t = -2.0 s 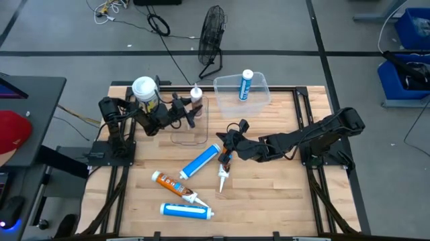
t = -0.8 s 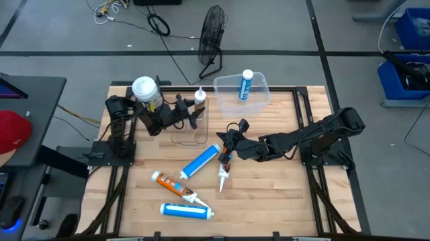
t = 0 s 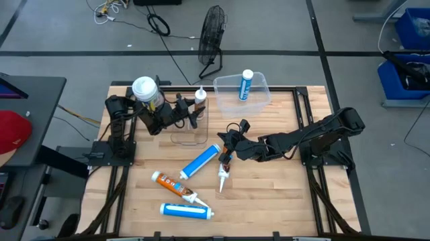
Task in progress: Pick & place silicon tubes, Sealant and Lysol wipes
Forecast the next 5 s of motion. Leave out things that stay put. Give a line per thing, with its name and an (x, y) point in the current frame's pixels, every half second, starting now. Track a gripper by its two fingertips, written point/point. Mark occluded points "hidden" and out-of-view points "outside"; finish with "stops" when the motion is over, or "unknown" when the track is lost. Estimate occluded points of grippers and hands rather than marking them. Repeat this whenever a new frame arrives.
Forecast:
robot's left gripper: (200, 100)/(204, 107) (200, 101)/(205, 108) (200, 101)/(205, 109) (200, 101)/(205, 109) (200, 100)/(205, 109) (198, 97)/(206, 109) (186, 93)/(194, 106) (189, 116)/(194, 132) (189, 132)/(193, 150) (196, 149)/(197, 168) (196, 149)/(197, 168)
robot's right gripper: (218, 134)/(218, 134) (218, 134)/(218, 134) (218, 134)/(218, 134) (218, 134)/(218, 134) (218, 135)/(218, 134) (218, 135)/(218, 135) (218, 135)/(218, 135) (222, 151)/(223, 147) (231, 151)/(231, 139) (234, 150)/(228, 138) (236, 150)/(227, 143)

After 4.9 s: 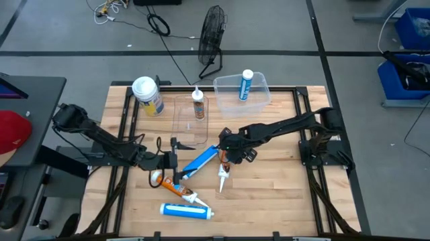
orange sealant tube with white nozzle: (225, 164) (224, 163) (222, 163) (221, 163) (220, 159) (213, 147) (205, 146) (197, 145) stops
robot's left gripper: (196, 149)/(197, 168) (196, 149)/(197, 168) (196, 149)/(197, 168) (196, 149)/(197, 168) (196, 149)/(197, 168) (196, 144)/(199, 163) (194, 138)/(198, 160) (201, 134)/(204, 156) (198, 137)/(200, 157) stops
robot's right gripper: (236, 150)/(227, 143) (234, 148)/(225, 142) (235, 150)/(228, 145) (234, 153)/(228, 147) (242, 149)/(237, 141) (231, 145)/(230, 134) (212, 143)/(211, 131) (206, 145)/(204, 134) (202, 143)/(200, 131) stops

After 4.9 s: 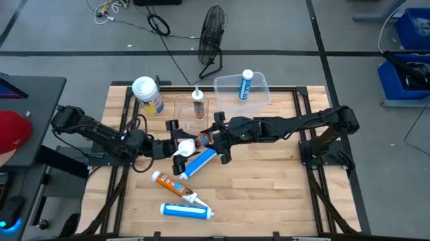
orange sealant tube with white nozzle: (195, 144) (196, 142) (196, 139) (195, 134) (185, 121) (182, 114) (183, 113) stops
robot's left gripper: (198, 140)/(200, 154) (200, 141)/(202, 154) (201, 137)/(204, 150) (201, 126)/(205, 137) (188, 110)/(193, 120) (184, 104)/(190, 113) (180, 102)/(185, 110) (180, 98)/(185, 106) (186, 102)/(191, 109) stops
robot's right gripper: (203, 143)/(201, 132) (206, 145)/(205, 129) (214, 144)/(214, 129) (233, 143)/(236, 131) (242, 137)/(246, 129) (238, 137)/(244, 130) (234, 137)/(240, 131) stops

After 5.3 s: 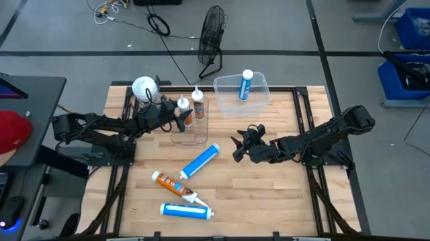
robot's left gripper: (187, 102)/(193, 111) (186, 100)/(193, 111) (182, 96)/(192, 108) (178, 93)/(189, 106) (173, 94)/(184, 109) (178, 134)/(180, 153) (168, 162)/(162, 179) (163, 168)/(155, 184) (164, 167)/(157, 181) (167, 171)/(159, 185) (168, 172)/(160, 186)
robot's right gripper: (231, 137)/(237, 131) (231, 137)/(237, 131) (231, 137)/(237, 131) (231, 138)/(236, 132) (230, 139)/(236, 133) (229, 145)/(233, 138) (228, 147)/(232, 140) (226, 153)/(230, 145) stops

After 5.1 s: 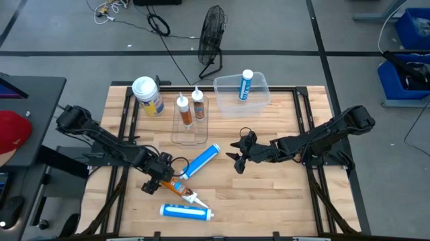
orange sealant tube with white nozzle: (179, 189) (179, 189) (179, 189) (180, 187) (181, 187) (182, 186) (185, 184) (194, 172) (198, 153) (199, 149) (202, 144)
robot's left gripper: (168, 172)/(160, 186) (167, 173)/(159, 186) (167, 174)/(160, 186) (166, 175)/(161, 184) (167, 175)/(162, 184) (167, 173)/(162, 182) (168, 172)/(163, 180) (180, 160)/(177, 170) (183, 146)/(184, 157) (186, 143)/(188, 154) (192, 138)/(195, 150)
robot's right gripper: (226, 153)/(230, 145) (226, 153)/(230, 145) (226, 153)/(230, 145) (226, 153)/(230, 145) (226, 154)/(230, 146) (226, 161)/(229, 152) (226, 162)/(229, 152) (225, 162)/(228, 151) (222, 160)/(224, 148) (218, 155)/(220, 142) (219, 150)/(220, 131)

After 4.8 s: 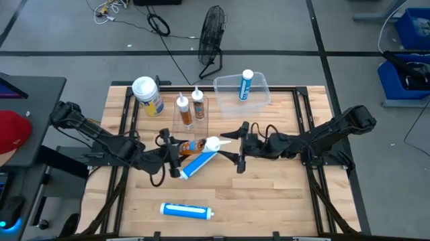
orange sealant tube with white nozzle: (200, 146) (206, 142) (211, 139) (214, 137) (215, 137) (216, 136) (216, 136) (216, 138) stops
robot's left gripper: (189, 141)/(192, 152) (199, 136)/(202, 148) (206, 134)/(209, 146) (206, 135)/(209, 146) (207, 136)/(209, 148) (210, 135)/(212, 146) (209, 133)/(212, 147) (214, 133)/(216, 148) (217, 132)/(218, 147) (222, 135)/(222, 149) (222, 137)/(222, 148)
robot's right gripper: (218, 151)/(220, 135) (219, 146)/(220, 125) (215, 145)/(216, 125) (216, 140)/(216, 128) (217, 143)/(217, 124) (217, 138)/(217, 125) (215, 138)/(216, 126) (213, 141)/(213, 129) stops

